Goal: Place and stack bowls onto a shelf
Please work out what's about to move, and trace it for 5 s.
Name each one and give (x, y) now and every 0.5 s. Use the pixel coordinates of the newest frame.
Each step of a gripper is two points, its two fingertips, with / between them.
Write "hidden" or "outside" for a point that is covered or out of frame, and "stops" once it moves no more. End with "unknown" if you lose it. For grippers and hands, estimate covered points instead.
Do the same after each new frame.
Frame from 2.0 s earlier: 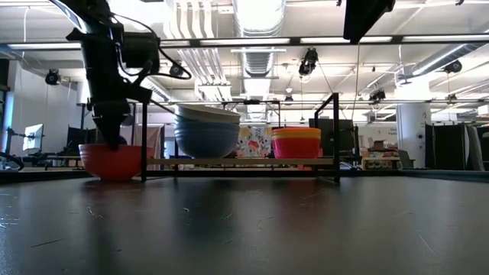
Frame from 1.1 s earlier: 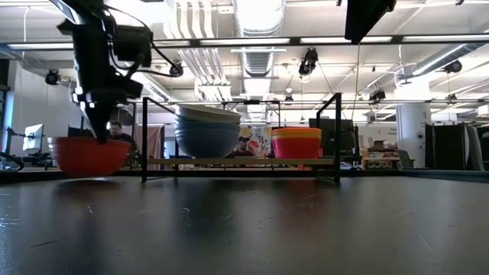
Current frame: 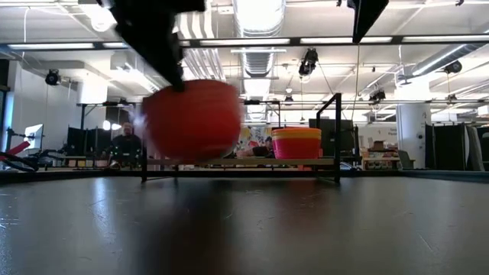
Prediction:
red bowl: (191, 121) (212, 139) (234, 157) (231, 157) (230, 157) (231, 157) (233, 132) (229, 86) (222, 80) (217, 95) (212, 103)
left gripper: (180, 92)/(179, 92) (188, 110)/(193, 109) (196, 128)/(206, 126) (183, 86)/(189, 84) (171, 55)/(176, 52) (162, 46)/(167, 42) (153, 40)/(158, 35) (148, 29)/(153, 24) (145, 23)/(149, 16) stops
right gripper: (357, 44)/(354, 41) (366, 45)/(382, 37) (376, 47)/(410, 32) (318, 62)/(327, 54) (280, 96)/(270, 89) (267, 146)/(256, 136) (244, 139)/(243, 129) (222, 87)/(224, 82) (208, 80)/(211, 76) (201, 92)/(205, 89) (199, 95)/(208, 94)

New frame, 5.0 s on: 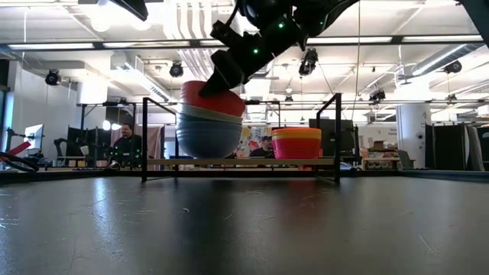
left gripper: (144, 21)/(148, 15) (142, 27)/(147, 24) (121, 50)/(126, 42) (123, 69)/(125, 57) (125, 90)/(125, 80) (125, 88)/(125, 76) (127, 83)/(126, 73) (126, 82)/(125, 71) (122, 65)/(120, 52) stops
right gripper: (199, 95)/(208, 94) (242, 57)/(236, 50) (303, 30)/(298, 21) (340, 61)/(338, 49) (348, 93)/(347, 80) (358, 113)/(358, 100) (363, 123)/(363, 111) (363, 115)/(364, 103) (364, 79)/(367, 62) (379, 37)/(387, 15) (387, 26)/(396, 4)

